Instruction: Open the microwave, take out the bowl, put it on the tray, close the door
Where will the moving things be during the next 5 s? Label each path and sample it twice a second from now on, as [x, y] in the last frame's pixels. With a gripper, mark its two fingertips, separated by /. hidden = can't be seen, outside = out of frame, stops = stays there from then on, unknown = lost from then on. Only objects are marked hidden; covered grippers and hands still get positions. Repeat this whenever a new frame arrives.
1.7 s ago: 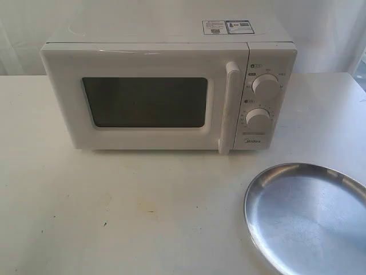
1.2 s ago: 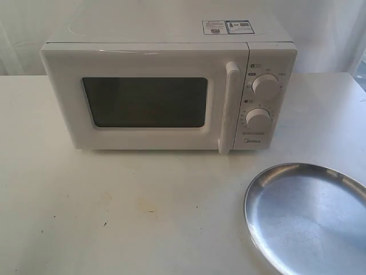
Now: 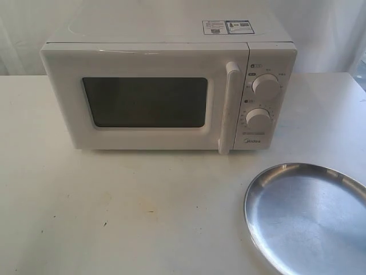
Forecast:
white microwave door: [147, 96] [147, 96] [147, 96] [147, 96] [147, 96] [147, 96] [146, 105] [145, 116] [144, 121] [142, 125] [140, 128]
robot's right gripper: outside outside [263, 92]/[263, 92] [236, 104]/[236, 103] [222, 108]/[236, 92] [221, 100]/[227, 94] [211, 122]/[215, 113] [211, 138]/[213, 130] [211, 151]/[217, 127] [234, 168]/[234, 168] [254, 88]/[254, 88]

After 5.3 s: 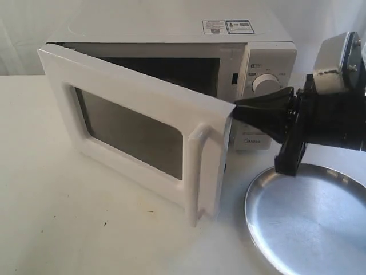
white microwave door: [138, 132] [87, 166] [43, 164] [40, 163] stops
cream ceramic bowl: hidden [161, 100] [161, 100] [161, 100] [161, 100] [165, 92] [205, 126] [255, 170] [298, 208] [298, 211] [298, 213]
robot's right gripper: [231, 108]/[231, 108] [172, 141]/[173, 141] [172, 107]/[172, 107] [144, 120]/[155, 101] [149, 121]/[160, 101] [156, 116]/[157, 115] [132, 126]/[134, 123] [268, 214]/[270, 211] [279, 234]/[282, 231] [278, 237]/[290, 226] [217, 223]/[234, 206]

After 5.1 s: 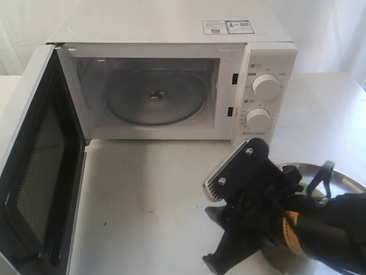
white microwave door: [39, 162] [39, 162] [39, 162] [39, 162] [40, 162] [43, 163] [104, 158] [143, 105] [147, 96] stops
robot's right gripper: [209, 216]/[224, 199] [192, 177]/[192, 176] outside outside outside outside [59, 75]/[60, 74] [191, 14]/[191, 14] [221, 24]/[221, 24] outside [243, 124]/[243, 124]

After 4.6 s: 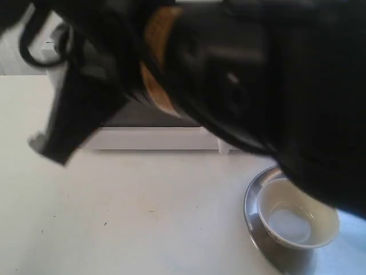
robot's right gripper: [59, 27]/[59, 27] [277, 137]/[278, 137] [292, 153]/[292, 153] outside outside outside outside outside outside outside outside

